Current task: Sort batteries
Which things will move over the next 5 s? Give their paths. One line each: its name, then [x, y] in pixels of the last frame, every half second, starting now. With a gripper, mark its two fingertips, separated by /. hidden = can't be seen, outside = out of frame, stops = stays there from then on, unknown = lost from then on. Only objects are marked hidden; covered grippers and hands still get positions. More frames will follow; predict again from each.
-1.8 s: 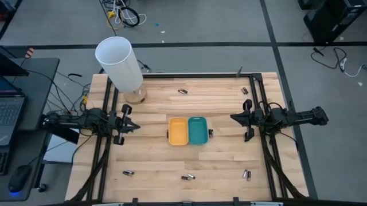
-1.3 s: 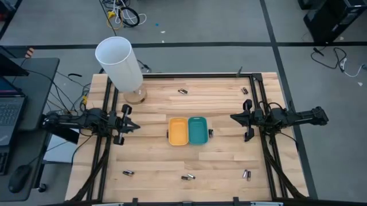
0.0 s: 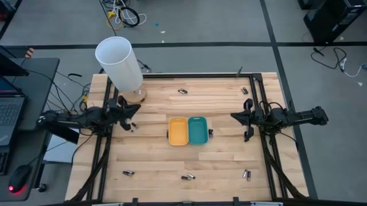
robot's left gripper: [141, 106]/[141, 106] [157, 100]/[157, 100] [179, 89]/[179, 89] [185, 92]/[188, 93] [187, 92]/[193, 95] [188, 91]/[194, 95] [189, 87]/[195, 93] [182, 91]/[189, 94] [181, 87]/[192, 92] [179, 86]/[189, 91] [178, 88]/[189, 94]
robot's right gripper: [231, 114]/[231, 113] [245, 94]/[245, 94] [229, 106]/[229, 106] [231, 95]/[231, 95] [217, 95]/[217, 95] [211, 93]/[211, 93] [210, 100]/[210, 100] stops

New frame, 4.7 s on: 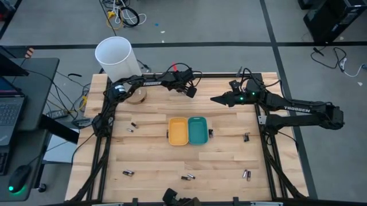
robot's left gripper: [179, 85]/[189, 91] [179, 89]/[189, 94] [180, 88]/[188, 92] [180, 88]/[187, 92] [183, 86]/[190, 91] [178, 99]/[183, 107] [181, 122]/[183, 131] [177, 123]/[181, 134] [174, 116]/[180, 128] [153, 108]/[162, 119] [134, 123]/[143, 132]
robot's right gripper: [211, 99]/[211, 99] [211, 99]/[211, 99] [211, 100]/[211, 100] [211, 100]/[211, 100] [211, 100]/[211, 100] [211, 100]/[211, 100] [212, 104]/[212, 104] stops

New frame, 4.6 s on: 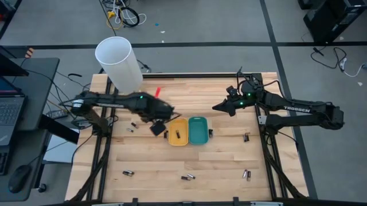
robot's left gripper: [146, 113]/[155, 124] [131, 124]/[140, 132] [129, 124]/[139, 132] [131, 119]/[140, 126] [130, 122]/[140, 128] [130, 124]/[139, 130] [132, 125]/[139, 130] [144, 122]/[150, 126] [167, 121]/[173, 125] [178, 126]/[179, 136] [173, 126]/[175, 137]

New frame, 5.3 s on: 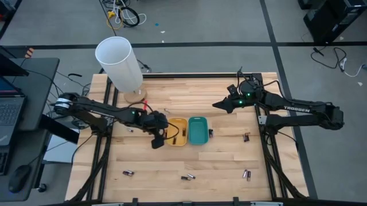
black battery: [165, 134] [166, 134] [166, 134] [166, 134] [165, 134] [163, 134] [161, 134] [167, 129] [172, 129] [173, 129] [176, 127]
robot's left gripper: [164, 128]/[166, 139] [158, 131]/[159, 142] [163, 126]/[164, 137] [164, 127]/[164, 139] [168, 128]/[168, 139] [167, 130]/[167, 138] [163, 129]/[164, 137] [170, 125]/[170, 134] [175, 123]/[175, 133] stops
robot's right gripper: [213, 105]/[213, 105] [212, 116]/[212, 116] [210, 110]/[210, 108] [209, 108]/[210, 101] [208, 108]/[210, 98] [208, 107]/[210, 99] [208, 107]/[210, 99] [207, 107]/[209, 99] stops

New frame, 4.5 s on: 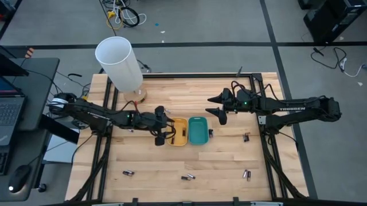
black battery: [173, 140] [174, 139] [176, 139] [179, 137] stops
black battery: [173, 129] [176, 127] [179, 126] [180, 125] [179, 125] [179, 125] [179, 125] [179, 125] [179, 125] hidden hidden
robot's left gripper: [175, 122]/[175, 132] [175, 121]/[176, 132] [176, 114]/[179, 126] [173, 104]/[175, 114] [168, 102]/[169, 110] [165, 101]/[164, 108] [166, 108]/[165, 114] [166, 111]/[166, 114] [171, 105]/[171, 106] [189, 111]/[189, 112] [196, 126]/[195, 128]
robot's right gripper: [206, 109]/[208, 101] [206, 109]/[208, 101] [206, 110]/[208, 101] [206, 110]/[208, 101] [207, 112]/[209, 103] [208, 112]/[210, 103] [208, 113]/[211, 105] [208, 113]/[211, 105] [208, 113]/[211, 105] [214, 118]/[216, 110] [218, 129]/[216, 119]

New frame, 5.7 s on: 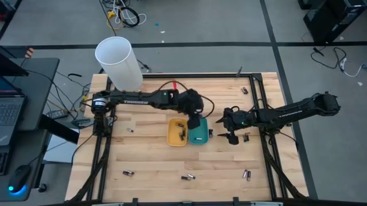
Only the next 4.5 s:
silver battery: [212, 133] [212, 133] [212, 133] [213, 132] [214, 131] [212, 131] [210, 130] [208, 129] [200, 138] [194, 135]
robot's left gripper: [201, 109]/[202, 116] [205, 90]/[207, 97] [201, 84]/[203, 92] [198, 85]/[201, 92] [188, 90]/[191, 97] [179, 101]/[181, 107] [180, 107]/[182, 113] [183, 105]/[185, 111] [182, 107]/[183, 113] [180, 104]/[181, 111]
robot's right gripper: [218, 135]/[216, 123] [214, 137]/[214, 125] [212, 138]/[211, 128] [212, 136]/[212, 129] [214, 135]/[213, 129] [213, 131]/[212, 124] [211, 132]/[210, 124] [208, 134]/[206, 127] [202, 135]/[200, 125] [209, 123]/[211, 111]

